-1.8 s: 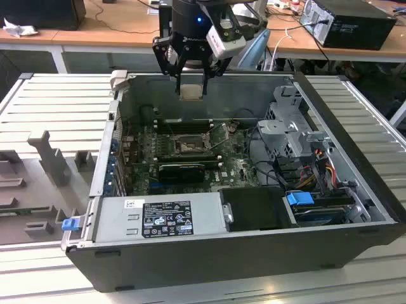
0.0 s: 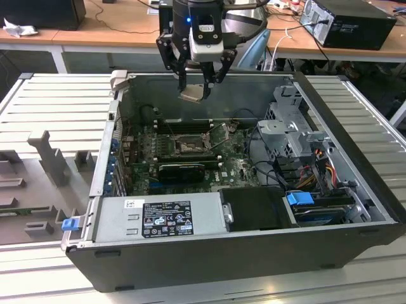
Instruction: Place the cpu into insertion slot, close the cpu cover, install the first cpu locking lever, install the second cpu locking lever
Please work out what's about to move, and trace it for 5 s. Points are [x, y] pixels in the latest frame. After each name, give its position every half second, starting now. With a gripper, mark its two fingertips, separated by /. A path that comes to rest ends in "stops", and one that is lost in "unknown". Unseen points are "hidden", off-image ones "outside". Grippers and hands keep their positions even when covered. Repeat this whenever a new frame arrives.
gripper: [205, 104]/[184, 98] [205, 105]/[185, 98] [205, 108]/[186, 100] [205, 109]/[187, 100] [205, 110]/[187, 100] [205, 111]/[188, 100] [204, 111]/[189, 100] [204, 112]/[190, 101] stops

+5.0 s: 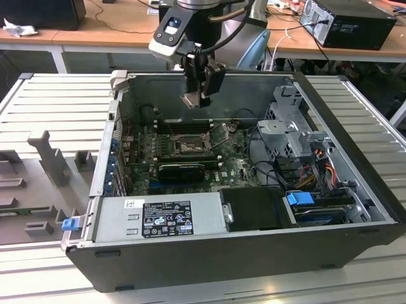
silver CPU chip: [195, 99] [195, 99] [196, 100] [196, 102] [196, 104] [197, 106] [196, 110] [195, 113] [195, 115] [195, 119] [195, 122]
gripper: [203, 114]/[193, 101] [203, 115]/[194, 101] [202, 115]/[195, 102] [202, 116]/[196, 102] [200, 118]/[196, 104] [200, 122]/[197, 108] [199, 126]/[196, 112] [198, 129]/[196, 114] [198, 131]/[195, 117] [198, 133]/[195, 119] [198, 137]/[195, 123]

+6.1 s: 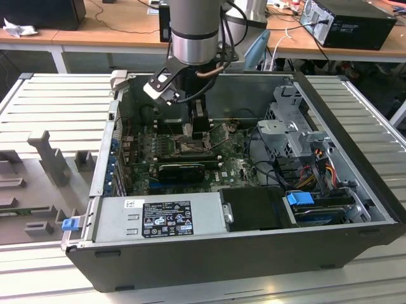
silver CPU chip: [195, 130] [194, 133] [193, 136] [192, 139] [192, 140] stops
gripper: [197, 147]/[194, 133] [196, 149]/[193, 135] [195, 152]/[192, 139] [194, 155]/[191, 141] [194, 155]/[191, 142] [194, 156]/[191, 143] [193, 156]/[191, 143] [193, 157]/[191, 144] stops

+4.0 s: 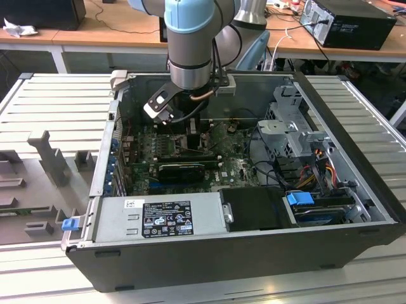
gripper: [193, 159]/[191, 146] [193, 160]/[191, 147] [193, 160]/[191, 147] [193, 160]/[191, 145] [194, 159]/[192, 144] [194, 158]/[192, 142] [194, 156]/[193, 145] [194, 153]/[193, 149] [193, 151]/[193, 151] stops

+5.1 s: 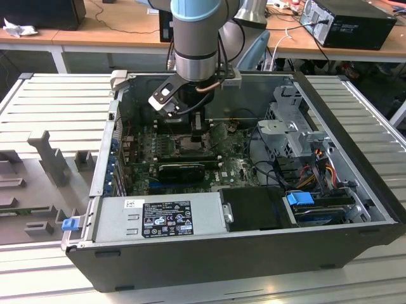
gripper: [196, 149]/[196, 149] [197, 148]/[197, 148] [198, 141]/[198, 141] [199, 132]/[199, 131] [202, 127]/[202, 127] [215, 127]/[215, 127] [223, 129]/[223, 129] [227, 130]/[227, 130] [228, 134]/[228, 133] [232, 134]/[232, 134] [235, 135]/[235, 135]

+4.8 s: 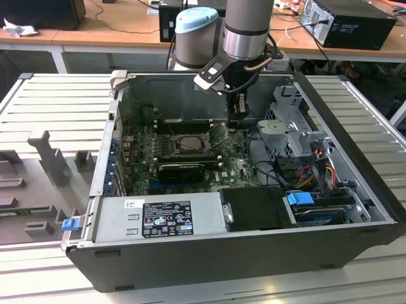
metal CPU socket cover: [217, 136] [217, 136] [217, 135] [216, 135] [213, 134] [210, 133] [208, 133] [205, 134] [194, 141] [191, 143] [191, 144]
gripper: [234, 135]/[234, 134] [237, 136]/[237, 136] [236, 139]/[236, 138] [232, 139]/[232, 139] [225, 139]/[225, 139] [221, 140]/[220, 139] [218, 140]/[217, 139] [214, 140]/[214, 140] [213, 140]/[213, 140] [212, 142]/[212, 141] [201, 144]/[201, 144]

